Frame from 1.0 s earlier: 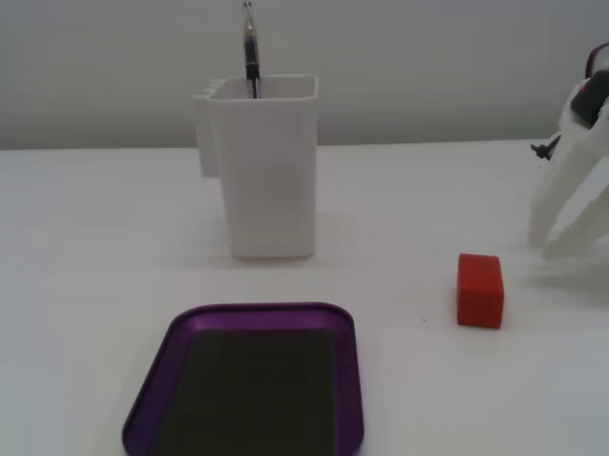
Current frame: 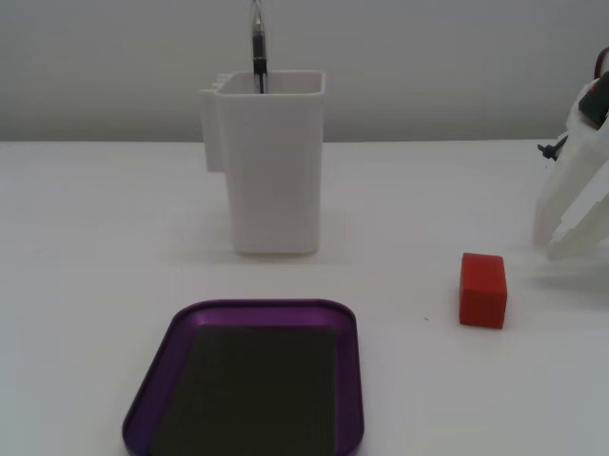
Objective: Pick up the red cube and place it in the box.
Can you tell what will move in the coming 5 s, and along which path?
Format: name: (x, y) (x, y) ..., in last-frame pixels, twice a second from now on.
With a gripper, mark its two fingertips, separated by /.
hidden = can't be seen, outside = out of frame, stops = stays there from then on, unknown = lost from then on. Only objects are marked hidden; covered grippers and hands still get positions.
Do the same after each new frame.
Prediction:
red cube: (482, 290) (482, 290) (482, 290) (482, 290) (482, 290) (482, 290) (482, 290) (482, 290) (501, 290) (484, 238) (436, 150)
white robot gripper: (539, 246)/(550, 256) (529, 240)/(542, 251) (520, 233)/(534, 246) (511, 227)/(525, 240) (462, 118)/(528, 176) (408, 189)/(552, 199) (410, 271)/(545, 282) (408, 284)/(539, 298) (451, 301)/(540, 306) (448, 255)/(526, 246) (394, 166)/(501, 147)

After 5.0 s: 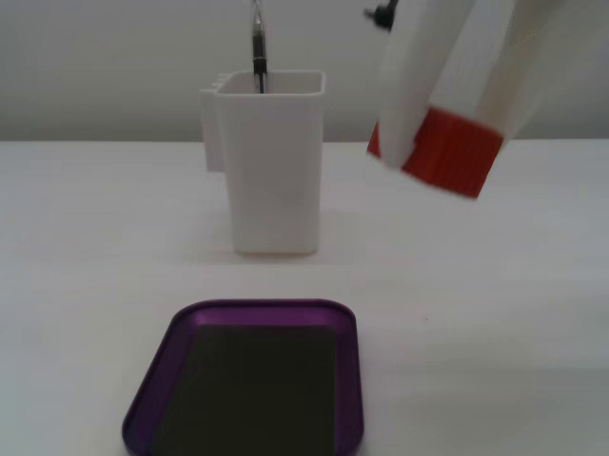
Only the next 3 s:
red cube: (436, 150) (338, 313) (310, 308) (306, 304) (300, 350) stops
white robot gripper: (394, 166)/(501, 147) (294, 335)/(376, 332) (276, 327)/(342, 333) (272, 323)/(338, 329) (258, 323)/(334, 329) (285, 143)/(370, 155) outside

